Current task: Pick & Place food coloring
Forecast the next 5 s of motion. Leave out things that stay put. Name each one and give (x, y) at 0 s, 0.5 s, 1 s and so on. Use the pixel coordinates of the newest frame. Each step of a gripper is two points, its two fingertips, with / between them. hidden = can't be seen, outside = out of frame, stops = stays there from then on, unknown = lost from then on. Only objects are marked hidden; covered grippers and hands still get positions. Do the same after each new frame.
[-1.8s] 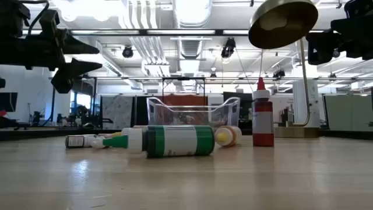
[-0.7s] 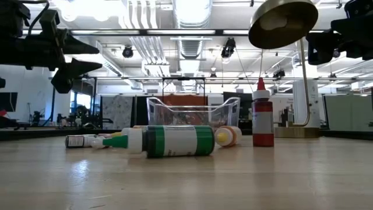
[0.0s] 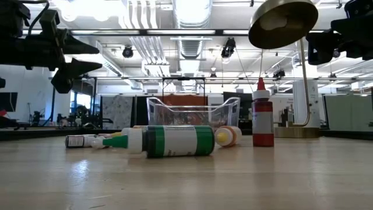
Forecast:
robot's right gripper: (329, 27)/(306, 38) (329, 27)/(306, 38) (303, 33)/(291, 42) (288, 37)/(286, 56) (284, 6)/(278, 28) (284, 51)/(293, 71) (280, 76)/(288, 88) (291, 94)/(299, 98) (276, 77)/(289, 85) (259, 96)/(272, 99) (255, 93)/(269, 97)

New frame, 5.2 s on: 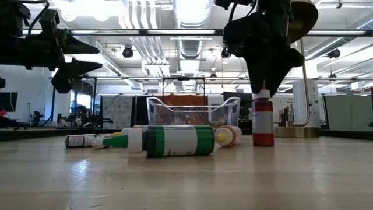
red food coloring bottle: (263, 116) (263, 116) (258, 100) (233, 74) (228, 91) (230, 111) (229, 117) stops
robot's right gripper: (257, 94)/(268, 97) (258, 95)/(265, 97) (261, 88)/(265, 90) (222, 33)/(227, 35) (221, 82)/(226, 83) (228, 101)/(233, 101) (227, 98)/(235, 97) (238, 55)/(237, 61) (251, 99)/(234, 96) (240, 132)/(219, 126) (232, 142)/(217, 137)

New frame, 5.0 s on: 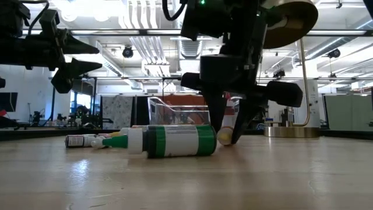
yellow food coloring bottle: (227, 136) (230, 130) (222, 98) (230, 86) (249, 111) (249, 115) (247, 117) stops
robot's right gripper: (233, 142)/(217, 137) (226, 141)/(217, 137) (185, 68)/(191, 70) (222, 71)/(229, 76) (237, 93)/(245, 96) (238, 95)/(246, 98) (237, 101)/(247, 105) (233, 98)/(246, 102) (246, 87)/(261, 95) (238, 88)/(253, 94) (246, 103)/(256, 103)

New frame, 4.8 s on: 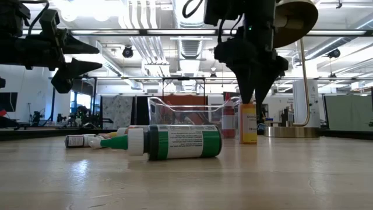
yellow food coloring bottle: (248, 118) (247, 118) (246, 118) (246, 116) (241, 122) (232, 135) (233, 135) (232, 124) (230, 96) (240, 93) (267, 129)
robot's right gripper: (247, 104)/(258, 104) (244, 98)/(256, 99) (242, 98)/(250, 99) (242, 99)/(247, 99) (235, 66)/(239, 67) (224, 55)/(226, 57) (224, 117)/(236, 117) (219, 142)/(236, 141) (228, 105)/(233, 106) (243, 107)/(249, 111) (267, 136)/(279, 144)

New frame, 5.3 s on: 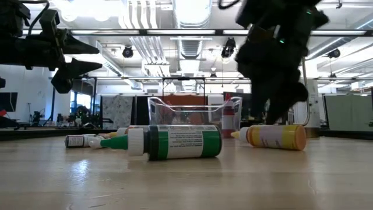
yellow food coloring bottle: (272, 136) (274, 136) (274, 136) (258, 118) (245, 85) (251, 102) (254, 114) (253, 117) stops
robot's right gripper: (251, 118)/(266, 127) (248, 141)/(261, 141) (243, 146)/(253, 145) (241, 132)/(246, 131) (227, 55)/(235, 57) (240, 84)/(247, 85) (242, 97)/(250, 97) (239, 101)/(253, 101) (245, 91)/(262, 98) (246, 92)/(265, 104) (242, 100)/(258, 103)

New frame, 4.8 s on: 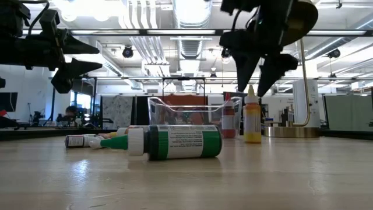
yellow food coloring bottle: (252, 117) (252, 117) (251, 117) (251, 117) (238, 90) (219, 61) (221, 89) (223, 117) stops
robot's right gripper: (241, 93)/(259, 97) (241, 101)/(256, 104) (248, 102)/(257, 102) (247, 101)/(255, 102) (243, 84)/(248, 85) (216, 53)/(222, 54) (217, 102)/(222, 102) (219, 105)/(226, 104) (213, 74)/(219, 75) (214, 73)/(194, 68) (200, 122)/(172, 113)

